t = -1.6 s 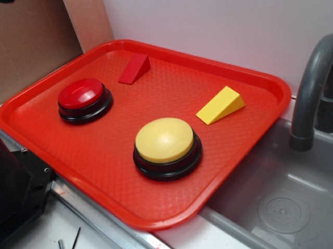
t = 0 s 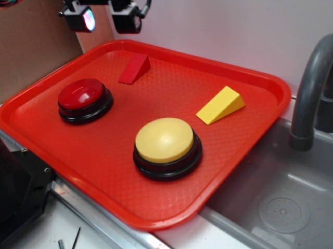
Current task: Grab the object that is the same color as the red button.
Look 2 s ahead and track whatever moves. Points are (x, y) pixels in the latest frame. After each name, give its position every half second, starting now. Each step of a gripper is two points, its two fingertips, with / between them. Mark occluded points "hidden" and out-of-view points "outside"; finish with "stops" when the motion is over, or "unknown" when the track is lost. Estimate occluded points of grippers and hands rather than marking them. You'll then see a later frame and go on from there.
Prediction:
red wedge block: (135, 68) (135, 68) (138, 62) (137, 60) (134, 62)
robot's right gripper: (92, 32)/(129, 32) (105, 56)/(138, 56) (126, 62)/(155, 64) (140, 62)/(161, 63) (135, 59)/(156, 61)

